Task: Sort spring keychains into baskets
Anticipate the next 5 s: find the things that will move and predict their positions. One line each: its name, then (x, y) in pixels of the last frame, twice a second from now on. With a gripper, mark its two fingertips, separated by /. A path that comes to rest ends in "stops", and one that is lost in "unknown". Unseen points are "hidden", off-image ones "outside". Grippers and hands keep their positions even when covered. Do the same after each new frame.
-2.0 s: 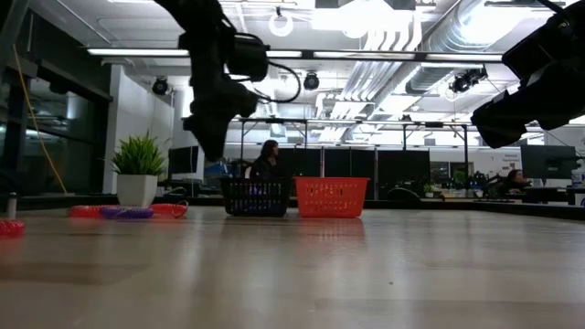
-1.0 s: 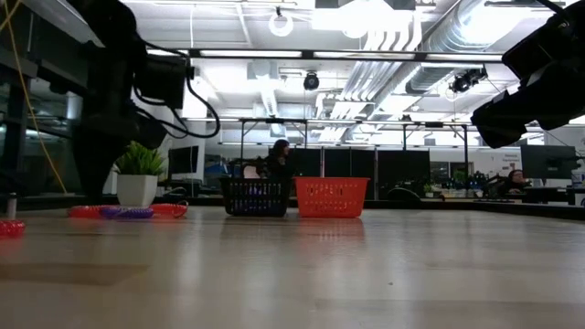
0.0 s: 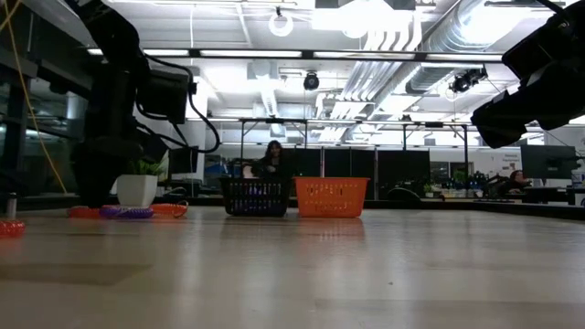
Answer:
orange spring keychain: (89, 211) (89, 211) (103, 211) (154, 179) (215, 140) (266, 135) (314, 139) (320, 157) hidden hidden hidden
robot's left gripper: (80, 213)/(83, 215) (79, 215)/(82, 216) (95, 207)/(96, 207) (143, 170)/(144, 170) (204, 133)/(206, 132) (262, 132)/(264, 131) (300, 139)/(302, 138) (306, 161)/(307, 160) (307, 161)/(312, 158) (283, 152)/(289, 149) (206, 164)/(210, 161)

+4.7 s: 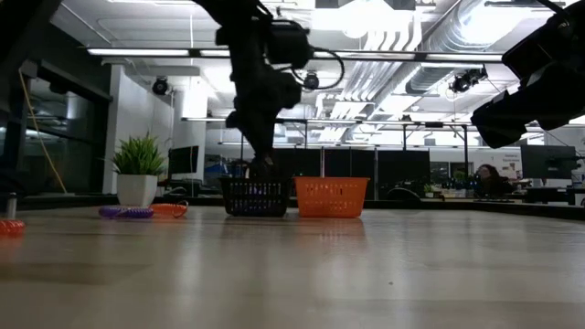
orange spring keychain: (168, 210) (168, 210) (168, 210) (168, 210) (168, 210) (168, 210) (170, 210) (173, 210) (175, 210) (184, 180) (227, 130)
robot's left gripper: (257, 154)/(262, 151) (173, 170)/(173, 167) (155, 184)/(148, 180) (164, 186)/(156, 184) (164, 196)/(154, 195) (171, 195)/(162, 195) (168, 205)/(159, 205) (167, 217)/(158, 218) (163, 217)/(162, 218) (172, 182)/(171, 182) (225, 125)/(224, 124)

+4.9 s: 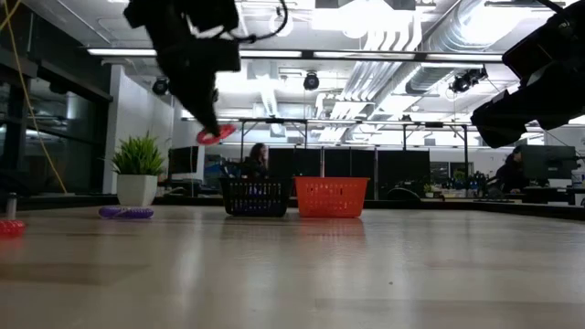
orange spring keychain: (216, 134) (271, 114) hidden hidden hidden hidden hidden hidden hidden hidden hidden
robot's left gripper: (212, 135)/(211, 134) (268, 114)/(268, 113) (308, 127)/(309, 126) (327, 144)/(329, 143) (315, 154)/(325, 147) (306, 154)/(315, 146) (286, 141)/(293, 134) (255, 134)/(258, 129) (179, 156)/(180, 152) (128, 178)/(128, 180) (113, 194)/(112, 196)

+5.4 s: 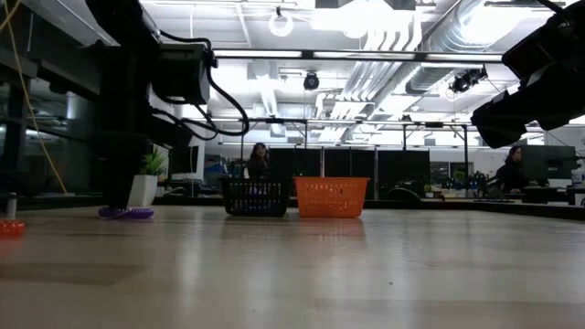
purple spring keychain: (126, 213) (124, 214) (143, 201) (191, 170) (239, 138) (259, 167) (260, 181) hidden hidden hidden hidden
robot's left gripper: (119, 209)/(118, 212) (112, 218)/(110, 221) (118, 206)/(118, 206) (172, 151)/(173, 150) (228, 137)/(230, 136) (252, 160)/(254, 160) (249, 171)/(252, 170) (240, 166)/(248, 164) (189, 155)/(193, 151) (109, 163)/(100, 156) (53, 173)/(20, 164)

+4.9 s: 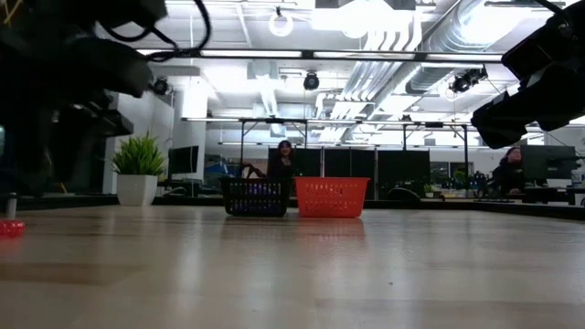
orange spring keychain: (7, 228) (7, 228) (7, 228) (13, 228) (23, 226) (77, 205) (160, 170) (243, 135) (292, 131) (317, 145) (331, 158)
robot's left gripper: (67, 170)/(40, 161) (30, 177)/outside (12, 215)/outside (38, 233)/(8, 237) (46, 233)/(38, 234) (61, 217)/(59, 217) (187, 145)/(187, 144) (265, 105)/(265, 104) (280, 141)/(281, 140) (323, 143)/(324, 143) (323, 150)/(324, 150)

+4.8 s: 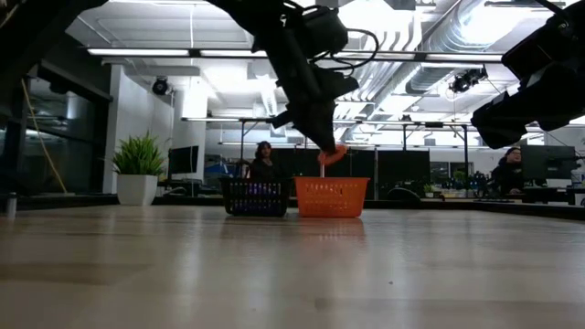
robot's left gripper: (325, 149)/(326, 149) (317, 153)/(323, 151) (296, 156)/(305, 155) (231, 154)/(239, 151) (64, 165)/(70, 163) outside outside outside outside outside outside

